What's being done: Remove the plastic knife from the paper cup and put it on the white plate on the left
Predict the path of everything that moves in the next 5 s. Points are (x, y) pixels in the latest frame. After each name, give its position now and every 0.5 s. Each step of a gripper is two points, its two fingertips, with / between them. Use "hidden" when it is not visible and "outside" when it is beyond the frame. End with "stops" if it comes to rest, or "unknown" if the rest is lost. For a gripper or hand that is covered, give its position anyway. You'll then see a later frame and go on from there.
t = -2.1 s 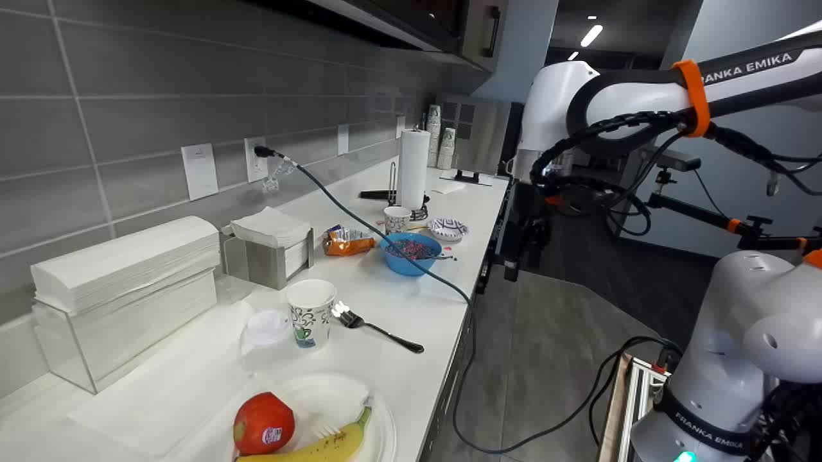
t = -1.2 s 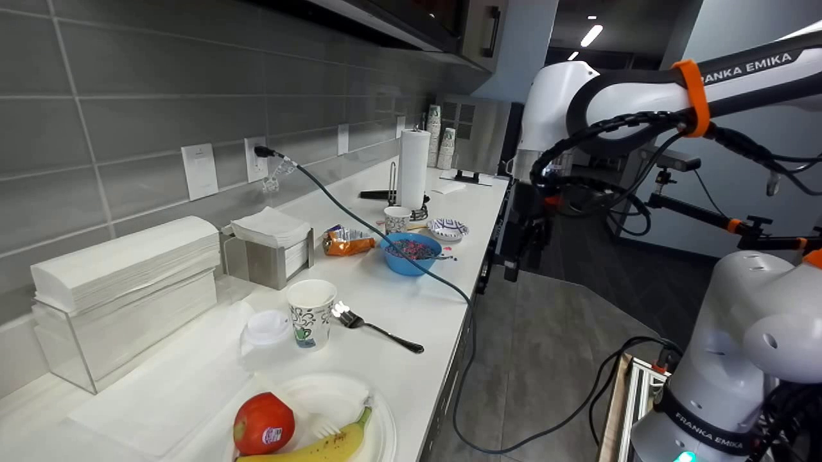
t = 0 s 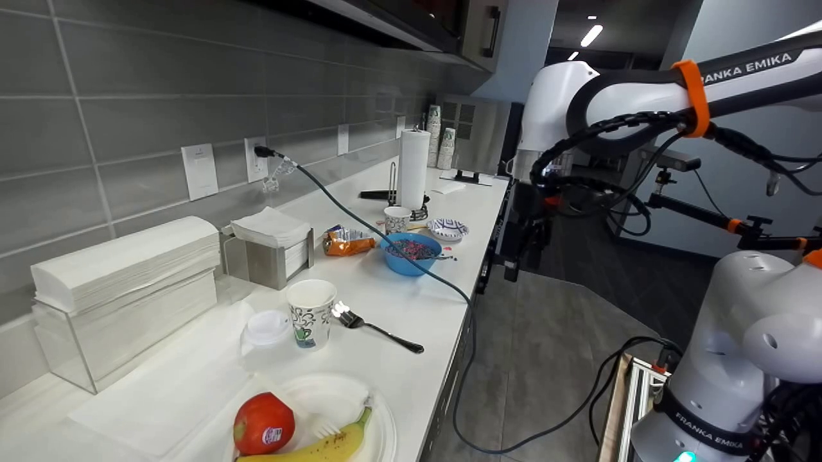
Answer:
gripper: (531, 268)/(511, 280) (524, 274)/(504, 285) (454, 274)/(430, 286) (393, 254)/(363, 268) (371, 261)/(341, 282) (357, 278)/(327, 301) (357, 276)/(327, 299) (353, 274)/(323, 299) (343, 282)/(323, 299) (337, 288)/(320, 303) (324, 293)/(320, 297)

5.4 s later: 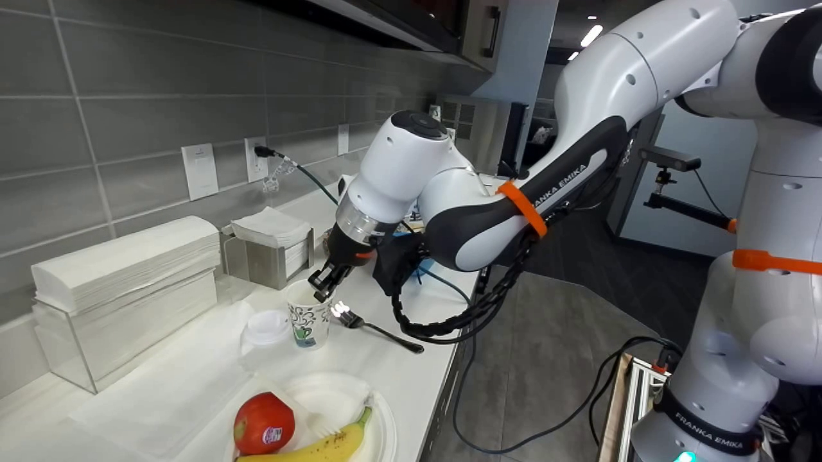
white plastic knife: (308, 313) (302, 306) (298, 294) (302, 292) (309, 289) (315, 285) (336, 284) (350, 291) (364, 311) (390, 341) (401, 383)
gripper: (323, 293)/(319, 297) (317, 283)/(314, 286) (318, 267)/(314, 269) (326, 264)/(322, 266) (334, 252)/(329, 253) (346, 238)/(341, 238) (361, 253)/(356, 251) (380, 271)/(375, 268) (387, 287)/(382, 285) (415, 300)/(410, 298) (421, 338)/(417, 337)

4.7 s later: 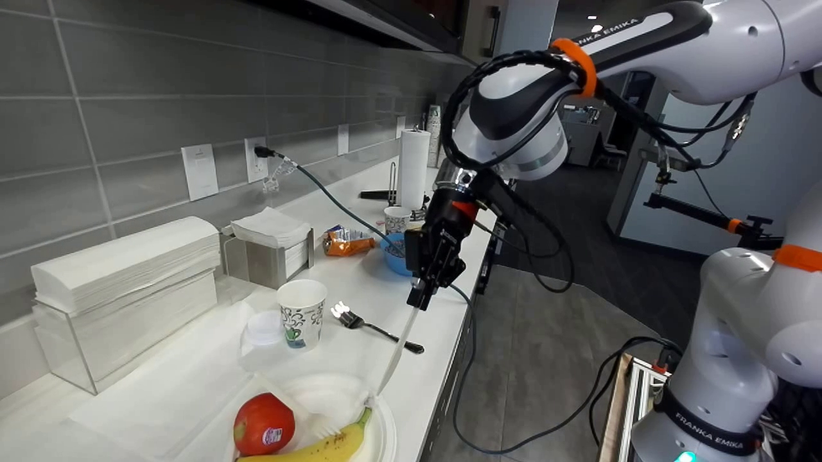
white plastic knife: (398, 350) (403, 400) (365, 414) (354, 416) (348, 417) (346, 414) (351, 408) (356, 402) (356, 404) (356, 408) (355, 413)
gripper: (420, 309)/(415, 307) (421, 350)/(417, 348) (393, 367)/(390, 366) (369, 361)/(366, 359) (371, 365)/(368, 364) (371, 368)/(367, 367) (372, 364)/(368, 363) (375, 353)/(372, 352) (377, 369)/(374, 368) stops

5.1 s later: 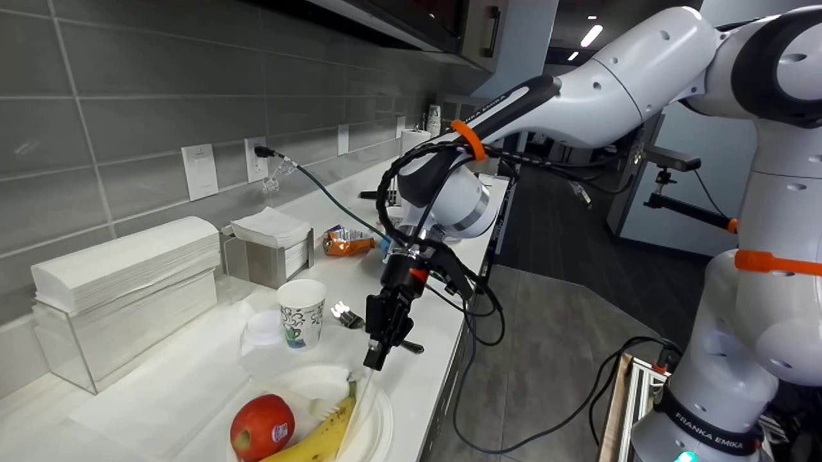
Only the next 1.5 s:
gripper: (375, 369)/(372, 368) (382, 369)/(368, 363) (387, 351)/(361, 338) (406, 303)/(386, 298)

